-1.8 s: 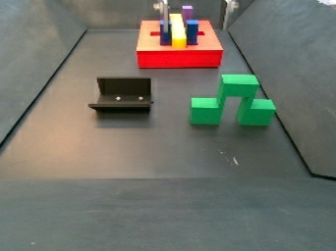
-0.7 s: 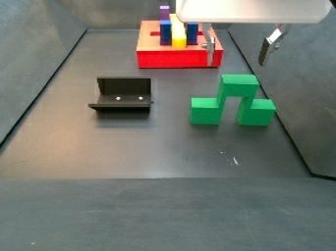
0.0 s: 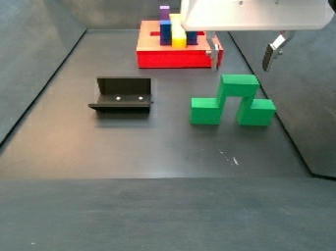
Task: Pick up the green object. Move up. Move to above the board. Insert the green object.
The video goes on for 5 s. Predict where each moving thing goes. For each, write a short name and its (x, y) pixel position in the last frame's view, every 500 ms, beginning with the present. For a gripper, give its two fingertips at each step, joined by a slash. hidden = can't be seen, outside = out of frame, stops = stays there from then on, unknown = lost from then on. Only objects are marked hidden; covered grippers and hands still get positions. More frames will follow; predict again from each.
green arch-shaped block: (233, 101) (233, 101) (232, 101) (232, 101) (232, 101) (232, 101) (233, 100) (232, 97) (230, 95) (229, 93) (248, 37)
gripper: (213, 68)/(262, 69) (211, 74)/(259, 74) (210, 80)/(256, 80) (209, 88)/(254, 88) (209, 91)/(253, 90) (211, 93)/(255, 92) (223, 92)/(243, 92) (222, 90)/(242, 90) (221, 88)/(241, 88) (219, 85)/(239, 85) (230, 35)/(254, 35)

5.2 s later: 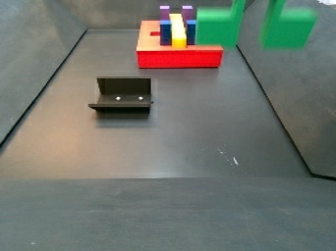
green arch-shaped block: (256, 14) hidden hidden hidden hidden (177, 0) (177, 2) (178, 5) (178, 9) (177, 14) (177, 18)
gripper: outside outside outside outside outside outside outside outside outside (170, 5)/(183, 5) (170, 9)/(183, 9)

